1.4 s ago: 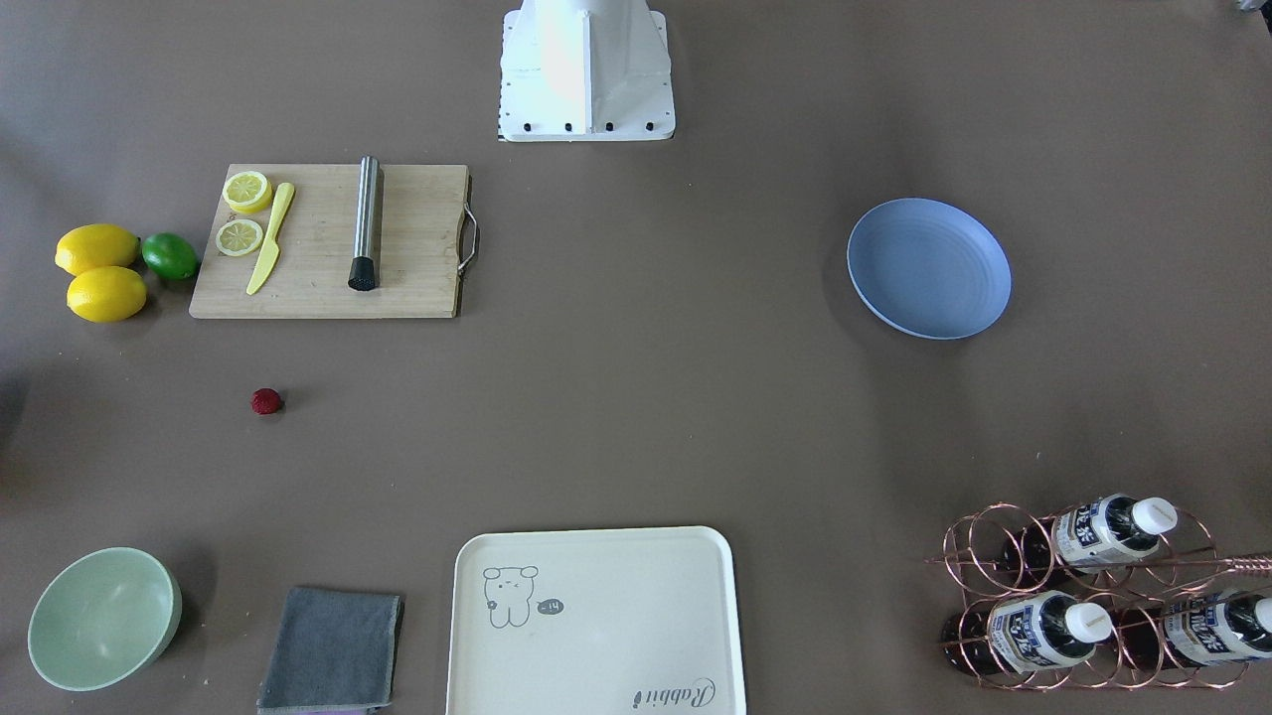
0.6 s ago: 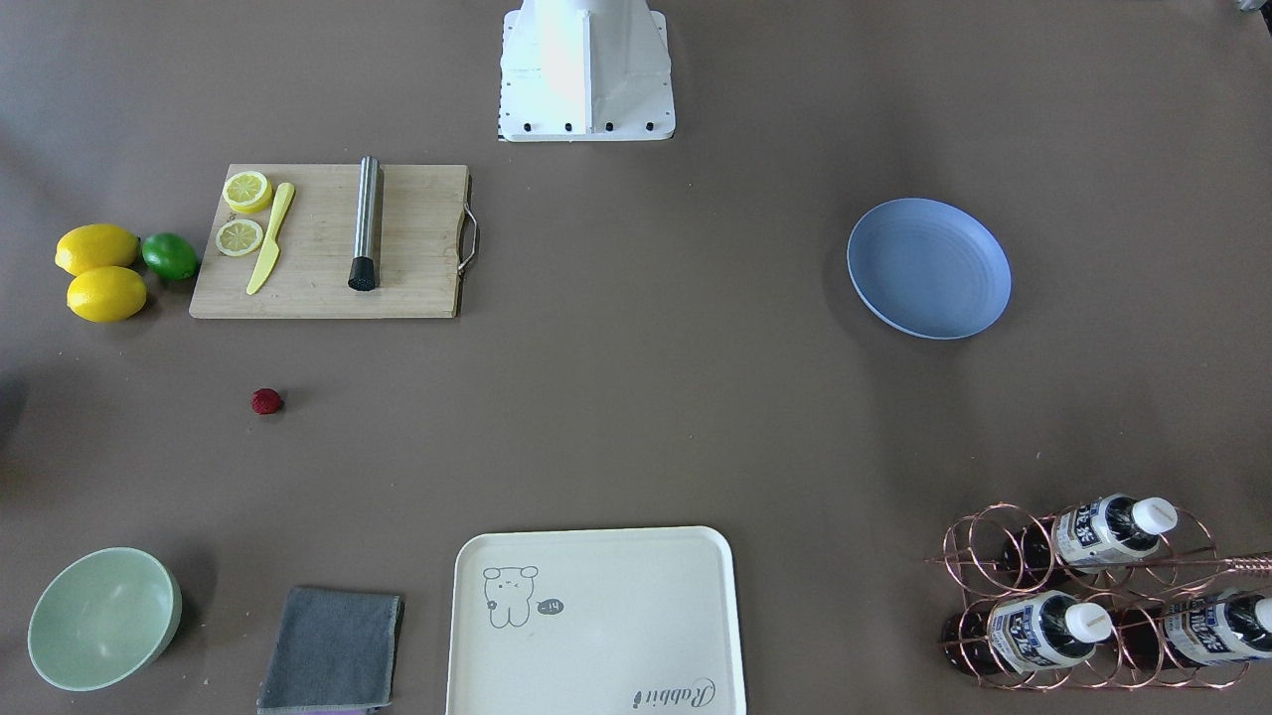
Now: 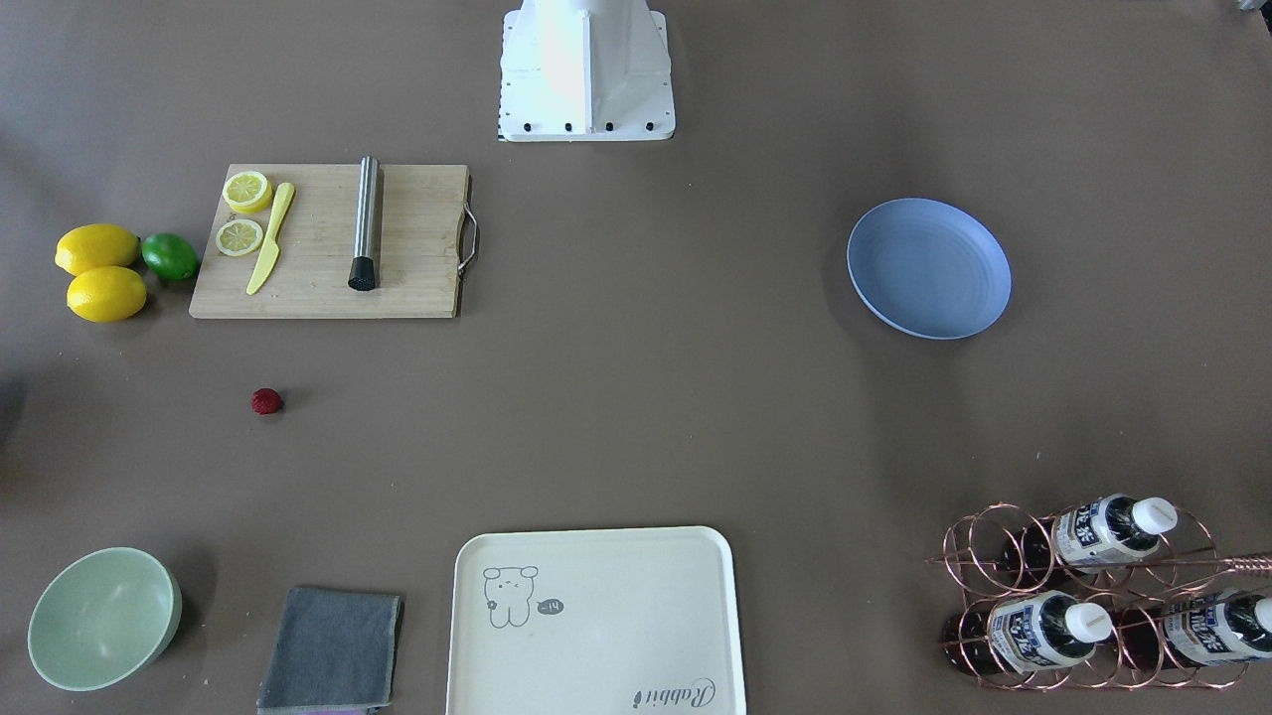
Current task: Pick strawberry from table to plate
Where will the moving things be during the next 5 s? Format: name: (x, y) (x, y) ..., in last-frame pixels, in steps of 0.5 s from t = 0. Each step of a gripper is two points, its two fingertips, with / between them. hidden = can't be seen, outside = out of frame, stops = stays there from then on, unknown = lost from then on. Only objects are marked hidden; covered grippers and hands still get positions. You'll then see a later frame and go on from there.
blue plate: (928, 268) (928, 268) (928, 268) (928, 268) (928, 268) (928, 268) (919, 271) (904, 277) (889, 282) (811, 295) (682, 314)
robot's left gripper: outside outside outside outside/(1243, 232) (1200, 279)/(1137, 259) (1081, 291)/(1026, 273) (1030, 292)/(979, 275) (1027, 296)/(984, 281) (981, 297)/(978, 296) (901, 309)/(899, 308) (759, 333)/(757, 332)
robot's right gripper: outside outside outside outside outside outside (10, 309)/outside stops

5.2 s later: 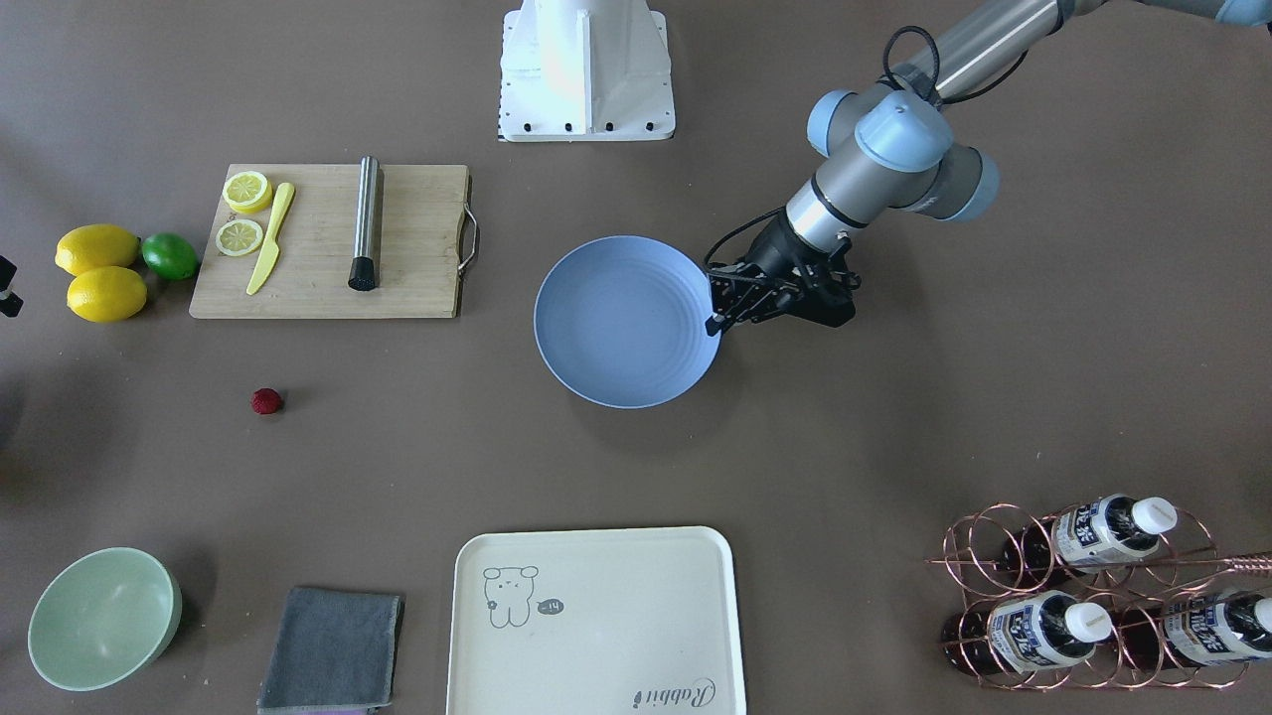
blue plate: (628, 322) (611, 330) (594, 338) stops
red strawberry: (266, 401) (266, 401) (266, 401) (266, 401) (266, 401) (266, 401) (266, 401) (266, 401) (275, 401) (287, 400) (316, 396)
robot's left gripper: (710, 333)/(707, 333) (677, 342)/(674, 342) (709, 351)/(678, 342) (888, 365)/(828, 342) (1150, 362)/(1081, 332) outside outside stops
robot's right gripper: (17, 311)/outside (21, 314)/outside (48, 325)/outside (161, 360)/(85, 361) (235, 378)/(161, 377) (245, 377)/(171, 376) (268, 388)/(197, 385) (296, 394)/(232, 390) (298, 405)/(242, 402) (294, 408)/(263, 407) (334, 406)/(310, 403)

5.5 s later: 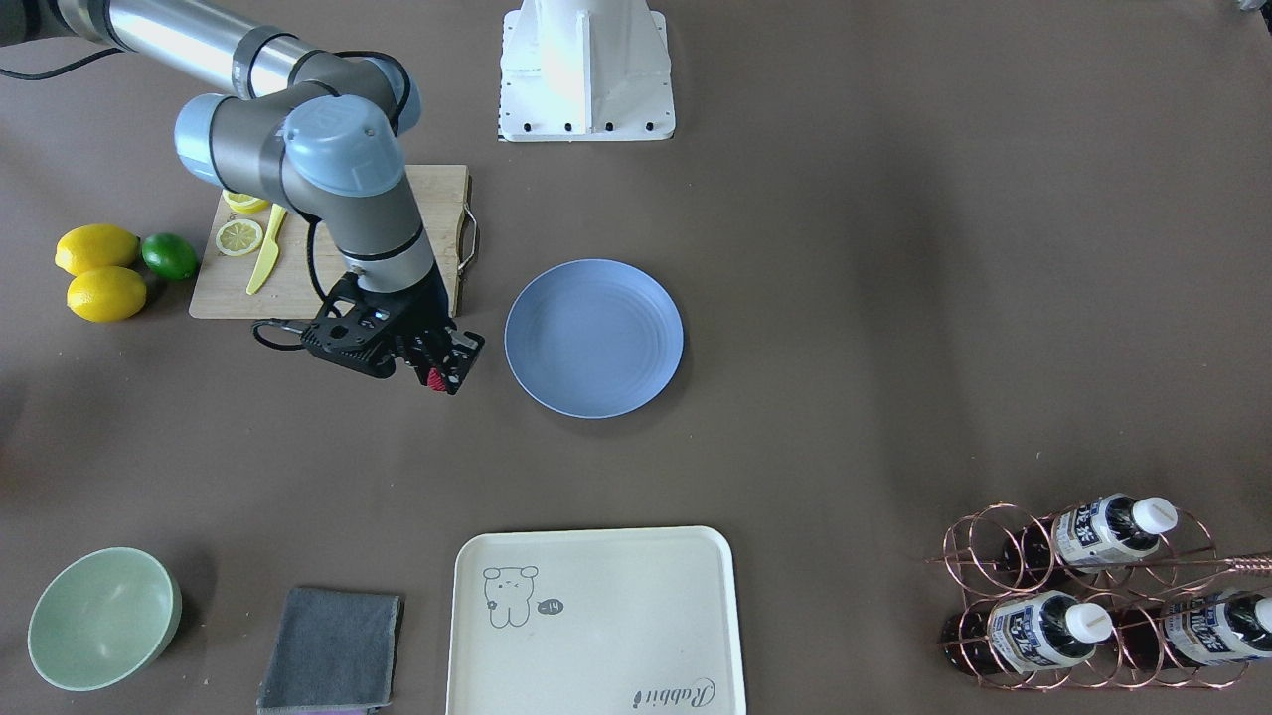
red strawberry: (437, 377) (515, 363) (568, 353) hidden hidden hidden (590, 340) stops
robot's right gripper: (451, 390)/(429, 382) (569, 372)/(548, 363) (593, 349)/(573, 341) (600, 348)/(567, 335) (595, 372)/(535, 348) (474, 427)/(403, 404) (213, 430)/(126, 425) outside outside outside outside

